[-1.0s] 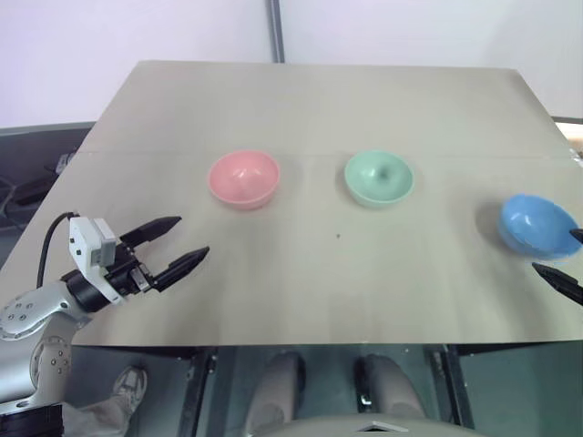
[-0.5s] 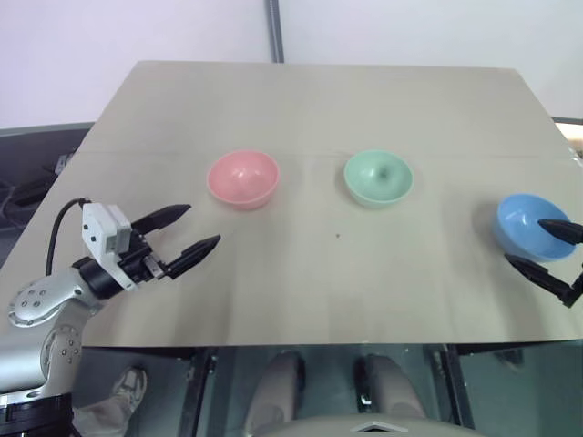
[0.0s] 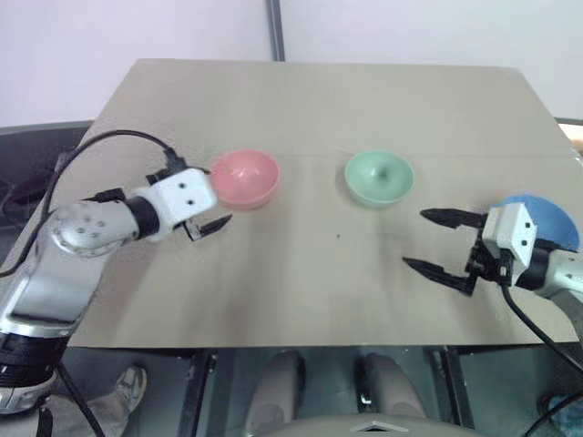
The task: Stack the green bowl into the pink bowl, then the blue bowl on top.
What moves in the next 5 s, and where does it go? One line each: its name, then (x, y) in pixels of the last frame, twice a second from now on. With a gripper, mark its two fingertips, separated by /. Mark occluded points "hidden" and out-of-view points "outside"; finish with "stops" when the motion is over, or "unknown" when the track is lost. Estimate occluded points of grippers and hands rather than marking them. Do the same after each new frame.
pink bowl: (243, 179) (229, 176) (317, 216) (348, 230) (348, 230) (348, 230) (348, 230) (350, 223) (352, 233) stops
green bowl: (378, 178) (378, 178) (378, 178) (378, 178) (378, 178) (385, 170) (377, 178) (349, 215) (353, 230) stops
blue bowl: (537, 226) (537, 226) (537, 226) (537, 226) (537, 226) (537, 226) (537, 226) (537, 226) (525, 223) (496, 196) (398, 185)
left gripper: (210, 172)/(232, 215) (231, 194)/(235, 204) (300, 242)/(304, 251) (320, 224)/(312, 258) (251, 229)/(261, 256) (218, 220)/(223, 253) (226, 220)/(231, 248) (242, 217)/(248, 245) (263, 213)/(265, 243) (259, 221)/(262, 250) (258, 225)/(260, 254)
right gripper: (420, 212)/(403, 259) (410, 210)/(391, 257) (427, 214)/(401, 258) (444, 204)/(413, 244) (400, 167)/(390, 208) (381, 191)/(381, 201) (379, 214)/(373, 227) (414, 157)/(399, 193) (513, 210)/(488, 229) (480, 210)/(457, 220) (394, 198)/(372, 218)

